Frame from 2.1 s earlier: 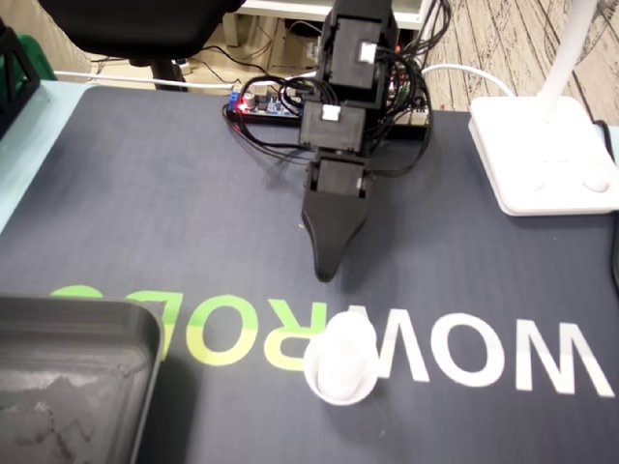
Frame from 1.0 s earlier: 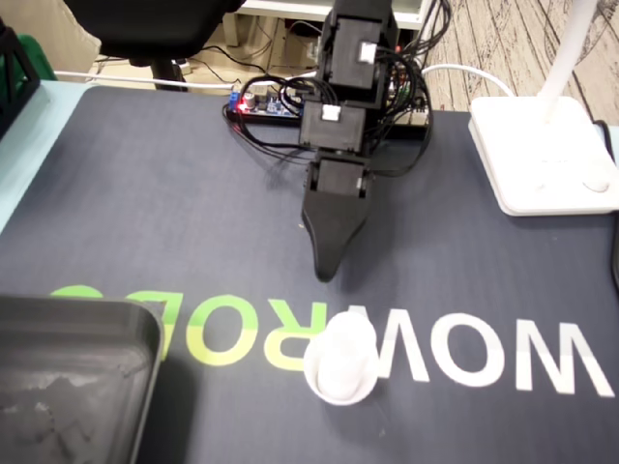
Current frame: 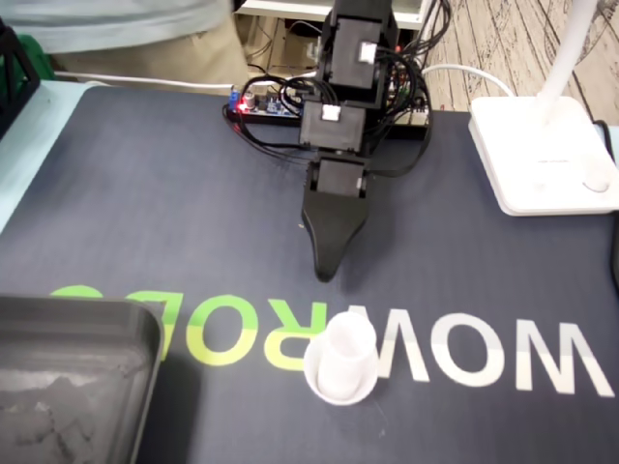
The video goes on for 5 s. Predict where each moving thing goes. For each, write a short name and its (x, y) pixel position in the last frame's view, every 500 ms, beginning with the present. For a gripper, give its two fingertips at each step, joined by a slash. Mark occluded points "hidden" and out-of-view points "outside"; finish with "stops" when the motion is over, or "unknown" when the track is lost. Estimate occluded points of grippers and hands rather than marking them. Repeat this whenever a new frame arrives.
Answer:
black robot gripper: (323, 278)/(326, 278) (323, 278)/(326, 278) (323, 278)/(326, 278) (323, 278)/(326, 278) (320, 280)/(341, 277) (317, 281)/(356, 276) (314, 282)/(370, 276) (319, 253)/(401, 253) (304, 239)/(396, 246) (300, 278)/(390, 287) (303, 314)/(393, 322)

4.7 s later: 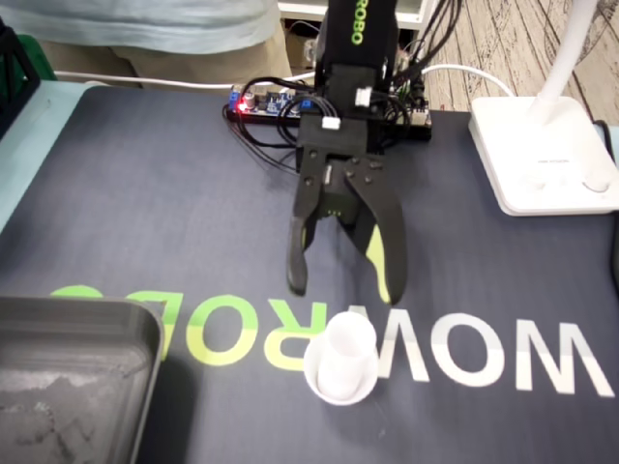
white plastic tube: (345, 356) (345, 356) (345, 356) (345, 356) (344, 357) (347, 354) (335, 326) (222, 321) (102, 360) hidden hidden
black robot gripper: (299, 293)/(390, 303) (306, 329)/(395, 334) (306, 362)/(395, 367) (307, 387)/(386, 393) (313, 399)/(368, 406) (325, 402)/(369, 408) (310, 386)/(361, 393) (168, 385)/(207, 395) (5, 411)/(17, 421) outside outside

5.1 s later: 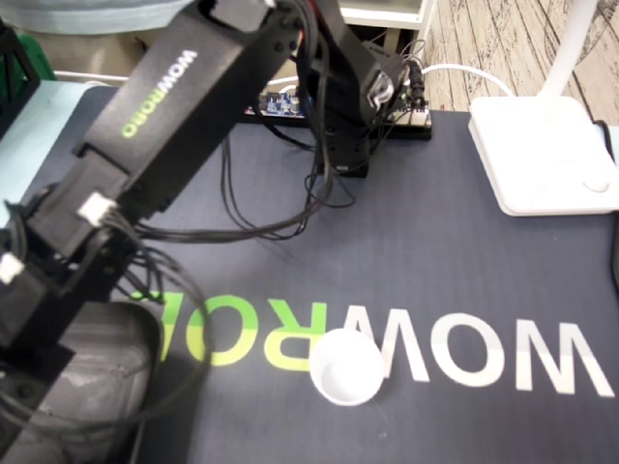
white plastic tube: hidden (288, 307) (323, 307) (361, 321) (369, 345) (367, 355) (357, 360) (351, 362) stops
black robot gripper: outside (250, 359)/(290, 364) (288, 364)/(334, 371) (331, 384)/(380, 389) (342, 409)/(387, 413) (350, 398)/(409, 398) (358, 350)/(456, 343) (357, 314)/(453, 305) (339, 294)/(377, 291) (328, 281)/(332, 282) (328, 279)/(333, 280)

